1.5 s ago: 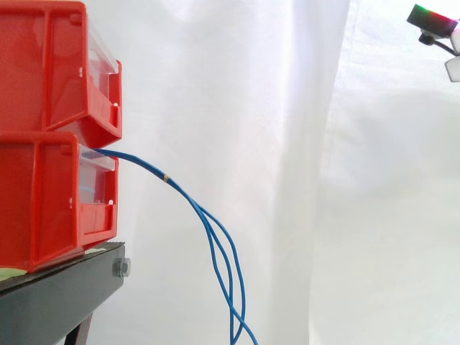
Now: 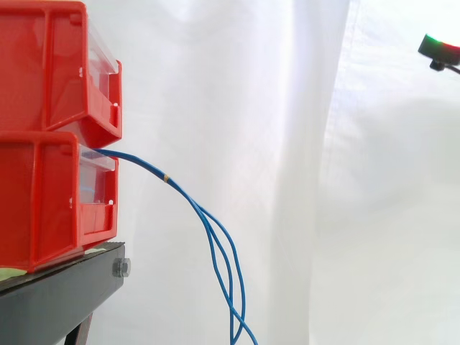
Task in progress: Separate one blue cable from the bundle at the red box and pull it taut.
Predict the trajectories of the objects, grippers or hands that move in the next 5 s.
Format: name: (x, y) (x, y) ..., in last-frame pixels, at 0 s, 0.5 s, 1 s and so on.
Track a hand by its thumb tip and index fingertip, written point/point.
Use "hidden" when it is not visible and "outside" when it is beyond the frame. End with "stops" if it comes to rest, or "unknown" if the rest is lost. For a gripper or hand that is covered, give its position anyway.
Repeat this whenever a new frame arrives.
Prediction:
five-fingered robot hand: (459, 0)/(441, 21) (451, 13)/(394, 63) (442, 25)/(346, 105) (411, 79)/(323, 150) (380, 133)/(301, 195) (351, 183)/(277, 236) (322, 221)/(250, 272) (284, 245)/(206, 298) (279, 221)/(194, 274) (262, 203)/(170, 261) (247, 186)/(152, 254)

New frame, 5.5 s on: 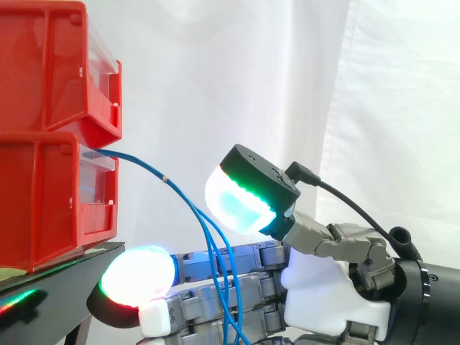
blue cable: (206, 217) (213, 216) (212, 216) (211, 215) (215, 212) (224, 207) (228, 206) (232, 203) (247, 192) (241, 193) (239, 195)
blue cable with yellow tape: (200, 220) (203, 219) (203, 219) (203, 219) (206, 217) (213, 214) (218, 212) (225, 210) (238, 203) stops
blue cable: (201, 219) (205, 218) (204, 218) (204, 218) (208, 217) (217, 213) (221, 210) (225, 208) (240, 198) (235, 196) (233, 197)
five-fingered robot hand: (217, 204)/(124, 271) (213, 206)/(130, 260) (219, 190)/(139, 241) (221, 173)/(148, 216) (216, 169)/(155, 201) (213, 169)/(164, 194) (215, 166)/(173, 193) (211, 176)/(178, 189) (217, 157)/(181, 177) (215, 160)/(183, 176) (215, 161)/(187, 178)

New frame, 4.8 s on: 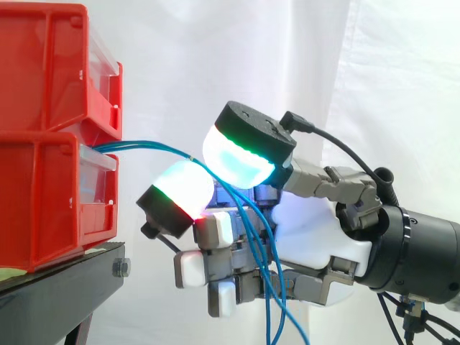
blue cable: (238, 194) (241, 196) (245, 198) (247, 200) (247, 201) (247, 201) (247, 201) (247, 200) (247, 199) (246, 201) (245, 204)
blue cable with yellow tape: (235, 199) (238, 201) (241, 203) (243, 205) (244, 206) (246, 206) (247, 206) (246, 205) (245, 203) (243, 205) (241, 208)
blue cable: (231, 196) (235, 198) (238, 200) (240, 202) (241, 203) (241, 202) (241, 202) (242, 201) (242, 201) (241, 202) (238, 206)
five-fingered robot hand: (213, 162)/(185, 176) (218, 159)/(190, 180) (222, 156)/(195, 184) (227, 163)/(199, 187) (232, 185)/(201, 187) (226, 177)/(201, 187) (220, 169)/(202, 188) (219, 167)/(204, 187) (219, 166)/(205, 186) (216, 167)/(205, 189) (212, 169)/(203, 193)

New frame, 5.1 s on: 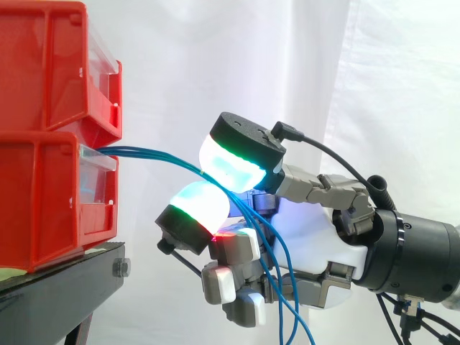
blue cable: (244, 205) (239, 205) (234, 205) (232, 206) (231, 210) (231, 216) (236, 215) (239, 212) (244, 212) (245, 206) (242, 203)
blue cable with yellow tape: (240, 208) (237, 209) (234, 210) (232, 209) (232, 214) (236, 222) (242, 223) (247, 221) (241, 222) (220, 207) (217, 202)
blue cable: (237, 206) (233, 208) (229, 210) (228, 211) (228, 214) (229, 218) (234, 219) (237, 216) (241, 218) (241, 206) (238, 202)
five-fingered robot hand: (211, 169)/(203, 194) (216, 170)/(203, 199) (221, 171)/(203, 204) (223, 178)/(198, 204) (222, 188)/(194, 205) (219, 194)/(195, 205) (224, 195)/(200, 204) (226, 193)/(205, 202) (227, 197)/(205, 199) (230, 184)/(202, 192) (219, 173)/(200, 190)

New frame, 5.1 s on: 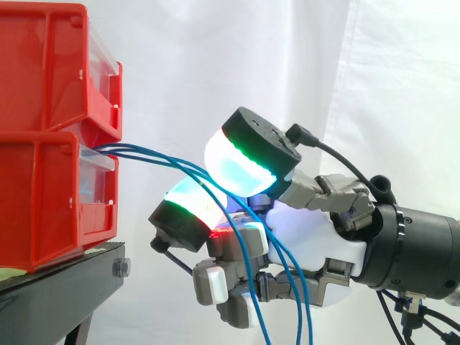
blue cable: (241, 203) (235, 204) (252, 200) (257, 199) (255, 200) (256, 198) (267, 185) (271, 178) (267, 172) (272, 170) (274, 168)
blue cable with yellow tape: (218, 202) (219, 203) (223, 201) (224, 200) (224, 200) (222, 201) (216, 204) (221, 202) (226, 201) (220, 203) (208, 206)
blue cable: (237, 202) (233, 204) (246, 203) (250, 203) (248, 205) (249, 203) (261, 191) (268, 186) (265, 178) (237, 190) (194, 221)
five-fingered robot hand: (216, 170)/(200, 190) (213, 174)/(198, 192) (226, 177)/(208, 185) (234, 183)/(211, 183) (239, 190)/(211, 185) (247, 189)/(213, 184) (257, 160)/(219, 172) (244, 141)/(219, 164) (235, 138)/(219, 157) (225, 132)/(215, 153) (228, 114)/(209, 148)

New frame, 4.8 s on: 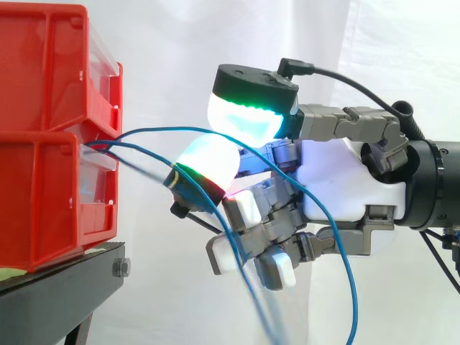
blue cable: (275, 168) (273, 168) (267, 170) (260, 171) (262, 173) (266, 173) (275, 174) (283, 173) (286, 168) (287, 166) (287, 164)
blue cable with yellow tape: (211, 206) (202, 207) stops
blue cable: (201, 207) (183, 241) stops
five-fingered robot hand: (222, 129)/(212, 149) (236, 91)/(206, 147) (231, 111)/(208, 151) (225, 131)/(211, 155) (221, 135)/(213, 156) (221, 120)/(215, 156) (219, 123)/(216, 156) (218, 135)/(216, 154) (220, 132)/(217, 149) (221, 132)/(221, 147) (223, 132)/(224, 144)

